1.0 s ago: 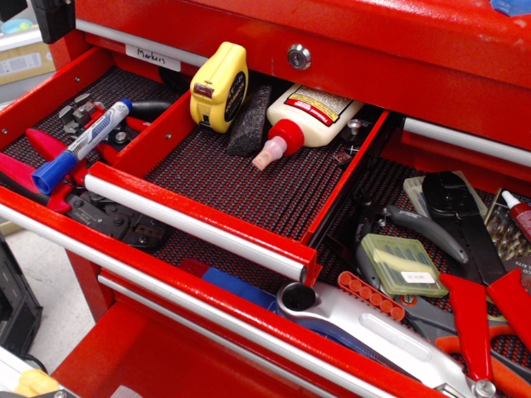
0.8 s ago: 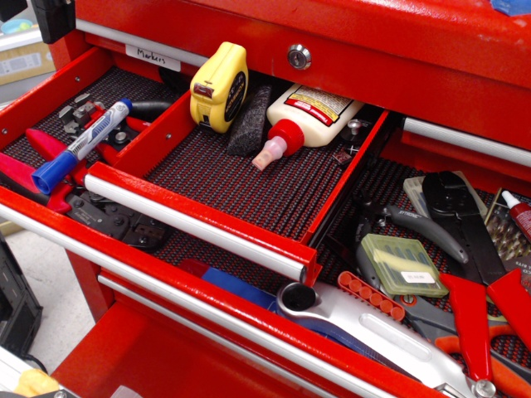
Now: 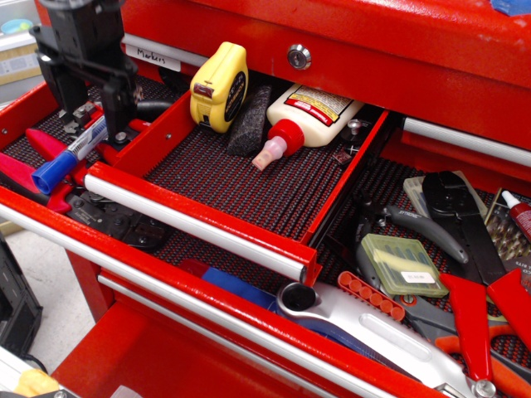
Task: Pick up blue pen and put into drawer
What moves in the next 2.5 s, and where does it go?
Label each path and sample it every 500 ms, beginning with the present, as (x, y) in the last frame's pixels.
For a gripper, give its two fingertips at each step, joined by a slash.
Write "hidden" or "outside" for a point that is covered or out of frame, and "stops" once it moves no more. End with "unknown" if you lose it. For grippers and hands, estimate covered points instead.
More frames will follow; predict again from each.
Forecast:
blue marker pen: (81, 147) (80, 146) (77, 144) (89, 89) (209, 46) (273, 140)
black robot gripper: (73, 114)/(117, 139) (60, 131)/(98, 151) (66, 149)/(89, 163) (74, 92)/(101, 104) (190, 61)/(227, 64) (248, 101)/(296, 100)

